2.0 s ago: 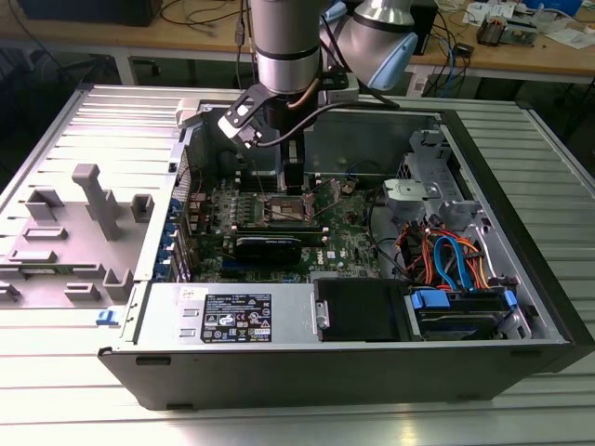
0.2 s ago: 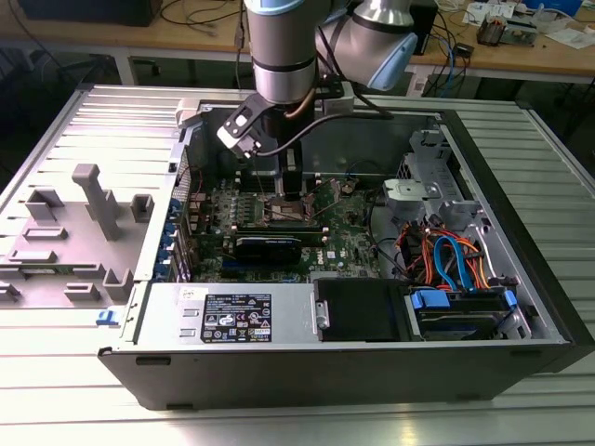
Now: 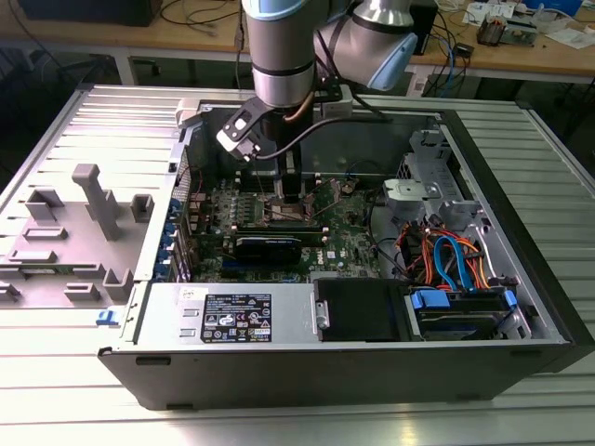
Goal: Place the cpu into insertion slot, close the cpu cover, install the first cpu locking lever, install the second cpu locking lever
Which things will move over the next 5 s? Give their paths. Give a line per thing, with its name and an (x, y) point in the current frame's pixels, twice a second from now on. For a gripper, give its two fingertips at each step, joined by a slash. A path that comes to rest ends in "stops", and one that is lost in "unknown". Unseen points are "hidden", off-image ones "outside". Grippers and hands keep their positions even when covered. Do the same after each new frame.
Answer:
gripper: (292, 201)/(290, 182) (291, 205)/(290, 187) (290, 210)/(288, 191) (288, 212)/(287, 194) (288, 214)/(288, 196) stops

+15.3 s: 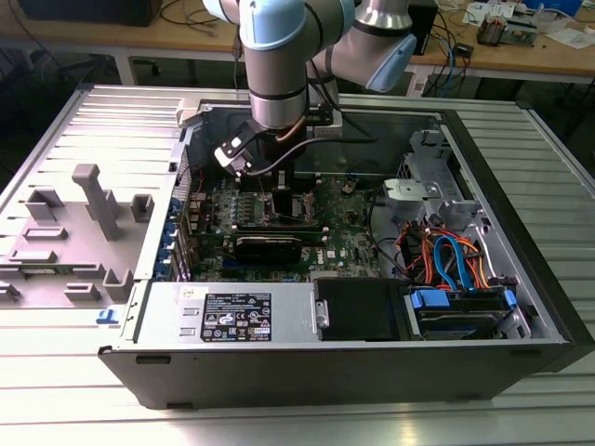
gripper: (286, 220)/(287, 198) (286, 219)/(287, 197) (286, 219)/(287, 197) (286, 219)/(287, 197) (286, 217)/(287, 195) (286, 214)/(286, 195) (286, 209)/(286, 201) stops

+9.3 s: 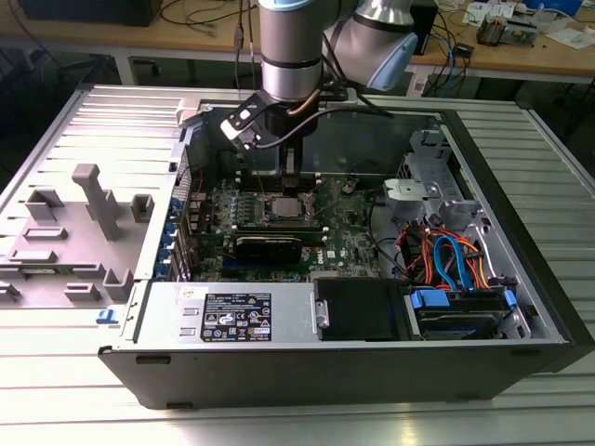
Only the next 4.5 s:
gripper: (291, 195)/(291, 195) (292, 190)/(292, 190) (297, 189)/(297, 189) (300, 188)/(300, 188) (308, 186)/(308, 186) (313, 186)/(313, 186) (316, 185)/(316, 184) (321, 183)/(321, 183) (330, 183)/(329, 182) (344, 182)/(344, 182)

